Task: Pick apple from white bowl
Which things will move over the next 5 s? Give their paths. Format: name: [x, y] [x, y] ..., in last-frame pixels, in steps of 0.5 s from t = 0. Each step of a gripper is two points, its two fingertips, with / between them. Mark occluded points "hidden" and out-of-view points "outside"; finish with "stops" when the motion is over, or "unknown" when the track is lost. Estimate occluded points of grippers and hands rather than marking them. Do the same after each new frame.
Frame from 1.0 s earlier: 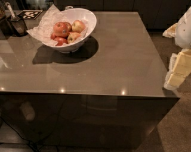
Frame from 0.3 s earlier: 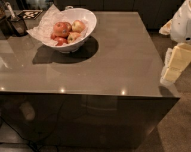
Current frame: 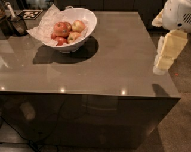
robot gripper with yellow fingers: [158, 73]/[153, 24] [140, 53]/[139, 10] [126, 42]/[127, 4] [114, 35]/[117, 2] [102, 29]/[106, 0] [91, 29]/[95, 1] [80, 29]/[85, 2] [72, 29]/[77, 3] [69, 30]/[74, 4] [63, 35]/[67, 10] [60, 38]/[64, 14]

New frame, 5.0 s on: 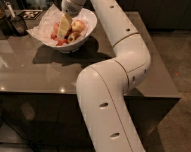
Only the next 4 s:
red apple with sticker: [61, 29] [61, 29] [61, 29] [61, 29] [61, 29] [61, 30] [59, 27] [58, 22] [54, 17]
robot gripper with yellow fingers: [60, 38]/[64, 14] [58, 39]/[63, 17] [58, 41]/[62, 19] [58, 37]/[62, 22] [58, 36]/[62, 25] [58, 36]/[62, 25] [56, 32]/[61, 22] [54, 27]/[59, 17] [50, 23]/[56, 12]

